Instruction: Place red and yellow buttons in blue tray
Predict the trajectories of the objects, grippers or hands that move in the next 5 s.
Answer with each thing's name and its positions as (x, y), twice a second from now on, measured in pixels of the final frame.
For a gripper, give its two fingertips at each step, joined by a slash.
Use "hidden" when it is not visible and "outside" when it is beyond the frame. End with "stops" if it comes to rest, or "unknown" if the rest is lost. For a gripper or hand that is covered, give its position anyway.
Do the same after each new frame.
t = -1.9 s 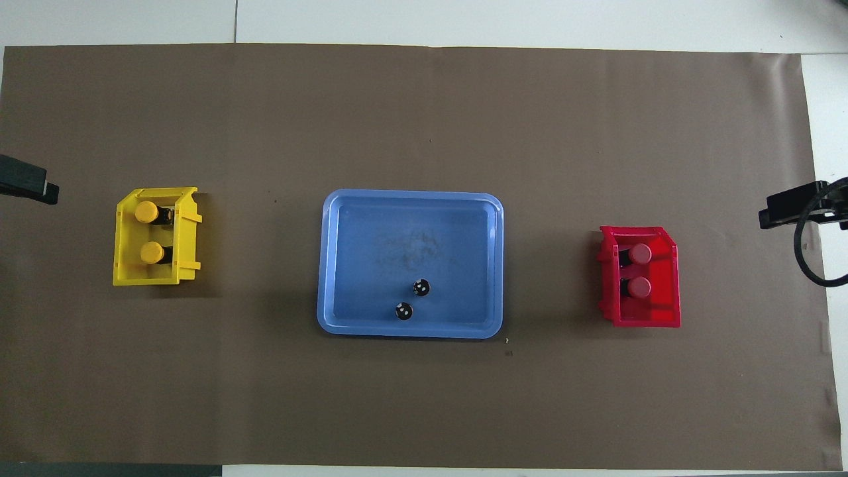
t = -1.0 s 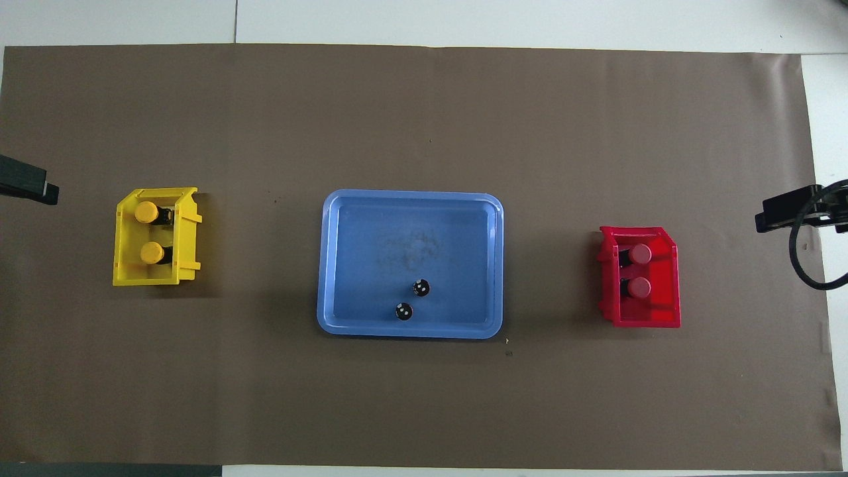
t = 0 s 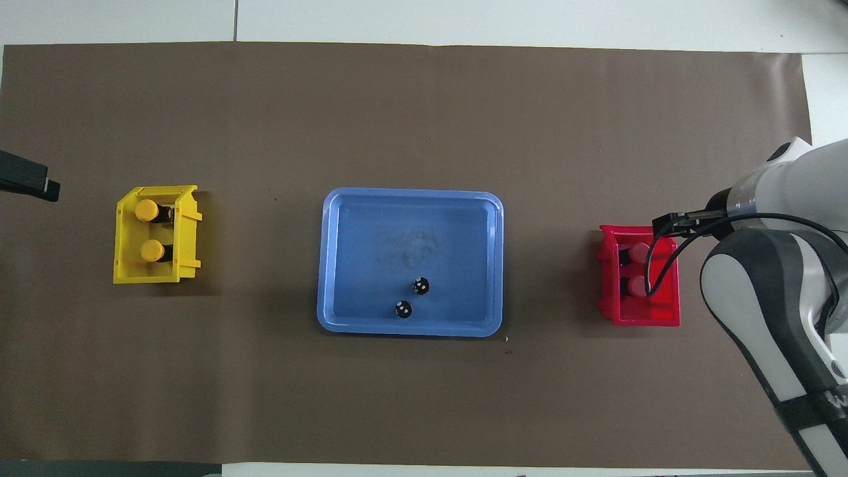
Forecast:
red button: (637, 253) (637, 253) (637, 253) (637, 253) (637, 253) (637, 253) (643, 243) (622, 214) (511, 219) hidden hidden
robot's left gripper: (48, 193)/outside (49, 193)/outside (49, 193)/outside (49, 193)/outside (49, 193)/outside (78, 193)/(3, 189) (88, 182)/(12, 183) (133, 181)/(61, 185) (140, 172)/(77, 177) (154, 175)/(110, 178) (161, 184)/(122, 186)
robot's right gripper: (701, 229)/(657, 232) (677, 232)/(638, 235) (662, 236)/(625, 239) (661, 240)/(625, 243) (657, 245)/(624, 248) (649, 248)/(628, 250) (665, 239)/(642, 242) (641, 195)/(617, 198) (500, 214)/(477, 213) (444, 238)/(423, 236) (438, 237)/(416, 235)

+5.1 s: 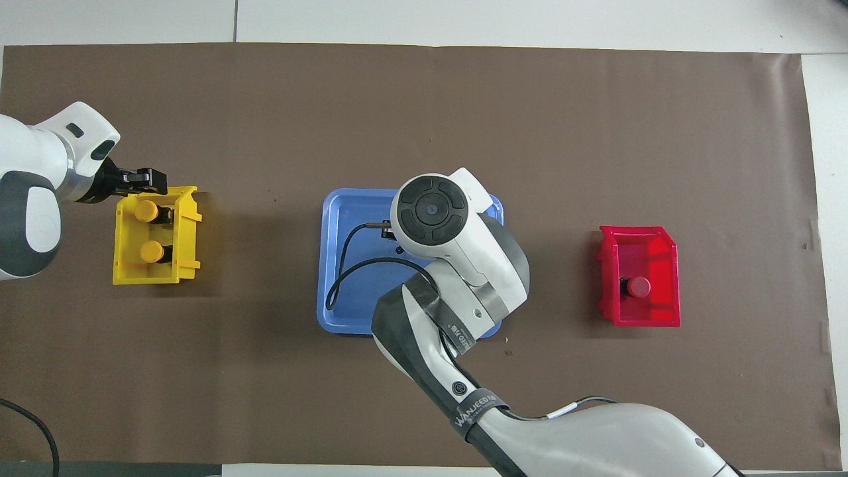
red button: (637, 286) (637, 286) hidden (637, 286) (637, 286) (637, 286) (637, 286) (637, 286) (637, 286) (640, 253) (518, 237)
yellow button: (152, 212) (152, 212) (152, 212) (152, 212) (155, 193) (317, 215) (383, 231) stops
robot's left gripper: (160, 187)/(122, 189) (154, 192)/(119, 195) (162, 201)/(128, 205) (161, 207)/(139, 209) (134, 187)/(110, 190) (347, 198)/(325, 204) (390, 224)/(369, 229) (398, 224)/(369, 232) (388, 213)/(353, 223) (274, 194)/(221, 197) (189, 193)/(137, 189)
robot's right gripper: (438, 237)/(416, 235) (454, 221)/(417, 216) (622, 199)/(580, 199) (668, 257)/(631, 257) (667, 272)/(631, 273) (662, 272)/(628, 272) (657, 276)/(624, 276) (655, 280)/(622, 281) (648, 276)/(627, 277) (663, 244)/(639, 246) (528, 224)/(505, 223)

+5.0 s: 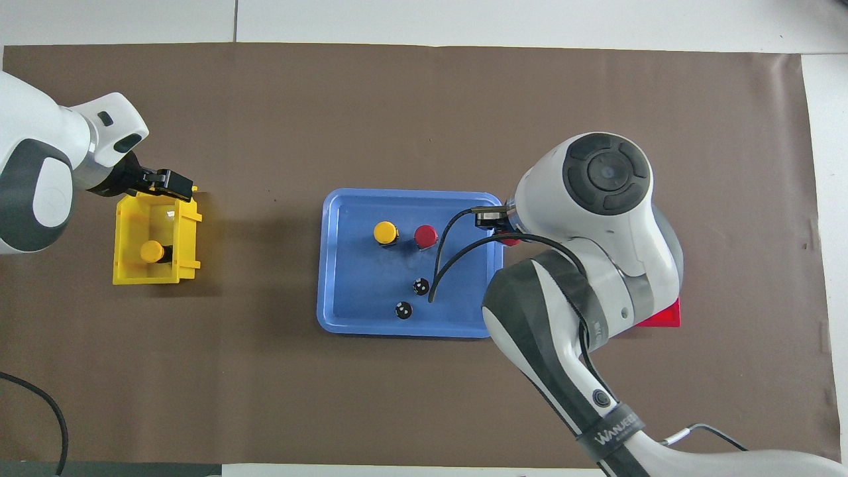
red button: (510, 236) (477, 233) stops
yellow button: (155, 252) (155, 252) (155, 252) (155, 252) (155, 252) (155, 252) (154, 251) (155, 247) (189, 231) (321, 239) (342, 241)
robot's left gripper: (186, 194)/(135, 189) (161, 213)/(112, 206) (138, 235)/(99, 232) (161, 238)/(127, 237) (157, 240)/(127, 239) (161, 247)/(131, 246) (165, 250)/(136, 249) (149, 245)/(127, 245) (189, 223)/(163, 225) (328, 232)/(305, 234) (352, 235)/(330, 237)
robot's right gripper: (523, 224)/(500, 224) (489, 225)/(468, 225) (492, 223)/(465, 222) (603, 180)/(543, 171) (786, 192)/(712, 180) (835, 211)/(761, 204) outside/(796, 210) outside/(800, 210) outside/(807, 211) outside/(805, 212) outside/(794, 212)

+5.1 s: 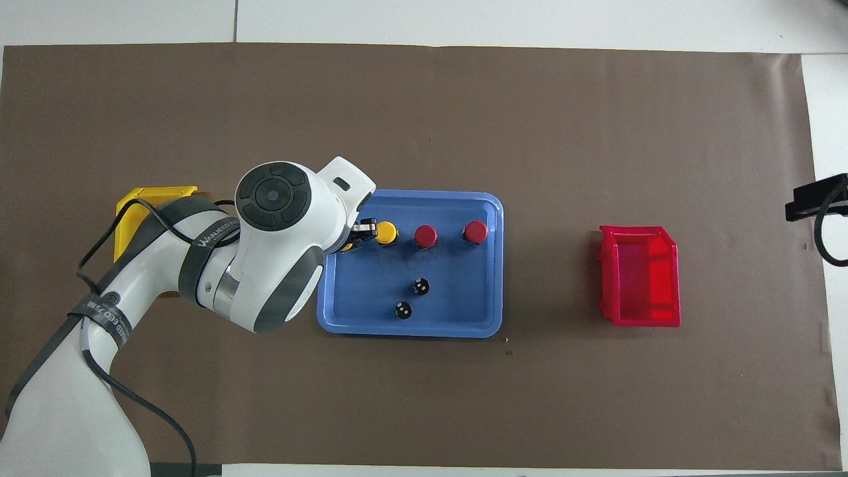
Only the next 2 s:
robot's left gripper: (352, 235)/(330, 238) (357, 240)/(335, 243) (364, 239)/(320, 244) (328, 239)/(273, 243) (232, 203)/(167, 200)

